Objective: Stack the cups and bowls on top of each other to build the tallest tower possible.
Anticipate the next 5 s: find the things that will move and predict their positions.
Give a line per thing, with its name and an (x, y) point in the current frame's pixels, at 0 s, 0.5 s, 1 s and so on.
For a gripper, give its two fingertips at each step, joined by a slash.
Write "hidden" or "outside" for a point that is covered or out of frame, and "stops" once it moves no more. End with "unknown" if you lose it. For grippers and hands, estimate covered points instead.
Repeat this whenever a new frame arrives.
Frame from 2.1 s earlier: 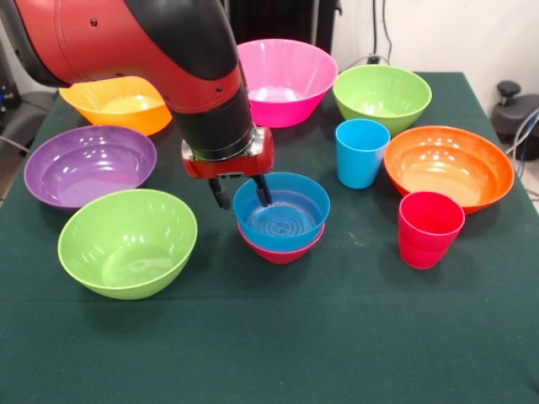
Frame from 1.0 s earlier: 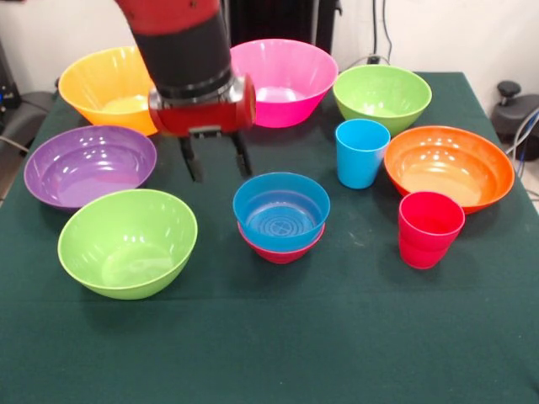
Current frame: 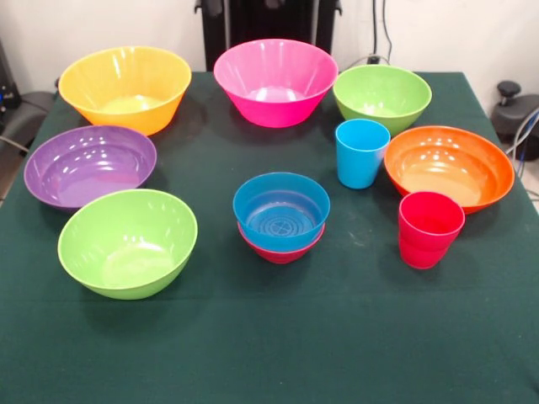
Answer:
gripper: (271, 4)/(225, 9) (327, 3)/(286, 8) (394, 16)/(359, 23) (403, 45)/(371, 52) (382, 64)/(351, 71) (355, 77)/(326, 82) (345, 105)/(317, 110) (355, 125)/(326, 131) (357, 130)/(327, 135) (340, 130)/(312, 134) (324, 137)/(296, 140)

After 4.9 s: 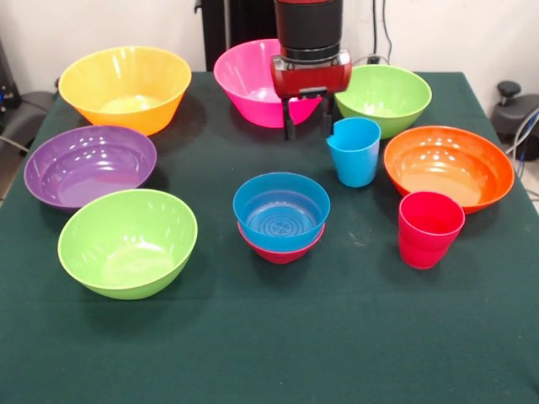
blue cup: (355, 151) (355, 150) (368, 148) (376, 141) (377, 140) (377, 140) (375, 139) (371, 137) (378, 136) (366, 133) (320, 125)
shallow orange bowl: (449, 169) (451, 170) (457, 171) stops
gripper: (327, 135)/(298, 138) (320, 143)/(292, 145) (340, 142)/(312, 145) (381, 132)/(352, 135) (394, 126)/(366, 129) (375, 131)/(347, 133) (360, 138)/(333, 140) (355, 144)/(346, 145) (359, 143)/(359, 143) (348, 141)/(348, 141) (300, 133)/(300, 133)

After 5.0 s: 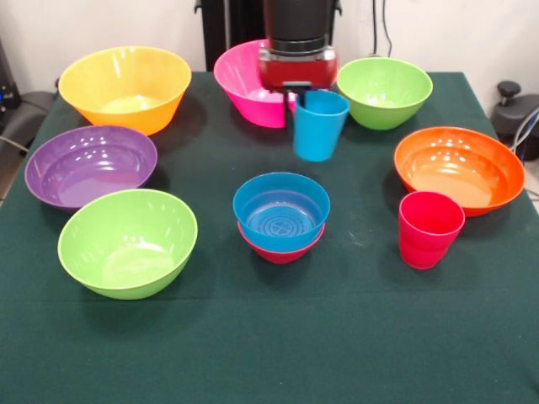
blue cup: (320, 125) (282, 129) (295, 125) (345, 82) (409, 82) (456, 150) (446, 178) (387, 180) (361, 186) (367, 191) (370, 189)
gripper: (304, 133)/(304, 133) (259, 136)/(259, 136) (270, 133)/(270, 133) (310, 88)/(310, 88) (371, 93)/(371, 93) (419, 163)/(419, 163) (409, 190)/(409, 190) (359, 191)/(359, 191) (321, 197)/(321, 197) (331, 204)/(331, 204) (343, 203)/(343, 203)

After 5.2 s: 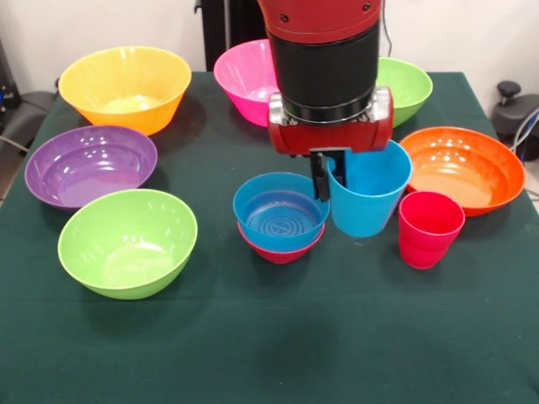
blue cup: (368, 186) (324, 176) (290, 172) (287, 171) (293, 172) (293, 173) (288, 174) (283, 177) (286, 184) (292, 193) (292, 197)
gripper: (336, 199)/(336, 199) (293, 185)/(293, 185) (255, 180)/(255, 180) (257, 184)/(257, 184) (267, 182)/(267, 182) (269, 184)/(269, 184) (262, 186)/(262, 186) (256, 189)/(256, 189) (259, 196)/(259, 196) (266, 207)/(266, 207) (267, 210)/(267, 210)

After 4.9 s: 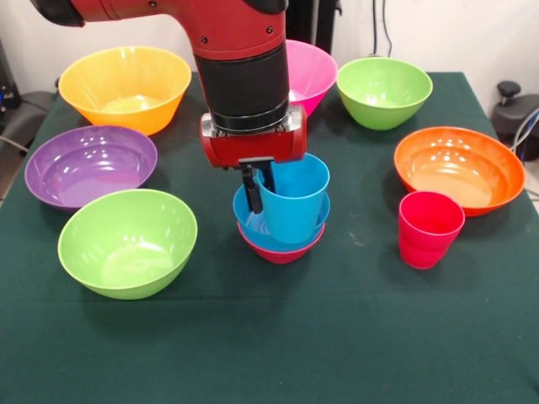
blue cup: (292, 196) (290, 199) (294, 191) (297, 182) (291, 183) (288, 186) (289, 187) (288, 188) (288, 188) (288, 188) (284, 191)
gripper: (267, 210)/(267, 210) (265, 211)/(265, 211) (268, 204)/(268, 204) (274, 193)/(274, 193) (267, 195)/(267, 195) (265, 199)/(265, 199) (266, 199)/(266, 199) (265, 200)/(265, 200) stops

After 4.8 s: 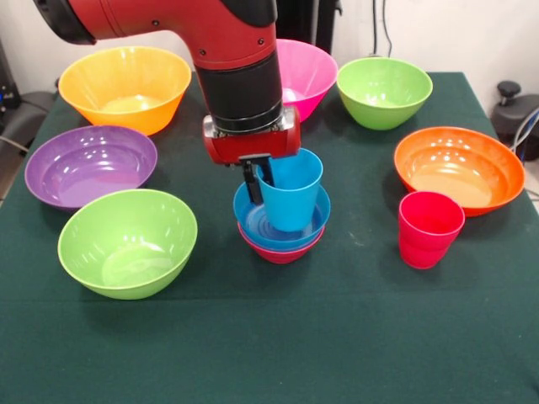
blue cup: (289, 189) (274, 197) (274, 200) (273, 201) (271, 201) (257, 205) (257, 205) (258, 203) (262, 202) stops
small blue bowl: (281, 211) (281, 211) (280, 213) (279, 213) (277, 213) (264, 211) (264, 211) (265, 211) (269, 213) stops
small red bowl: (280, 231) (280, 232) (280, 233) (279, 233) (277, 233) (269, 231) stops
gripper: (267, 201)/(267, 201) (253, 208)/(253, 208) (252, 214)/(252, 214) (252, 215)/(252, 215) (255, 215)/(250, 216) (269, 214)/(236, 217) (268, 214)/(236, 217) (269, 213)/(236, 216) (264, 199)/(230, 202) (267, 183)/(233, 186) (273, 185)/(240, 189)

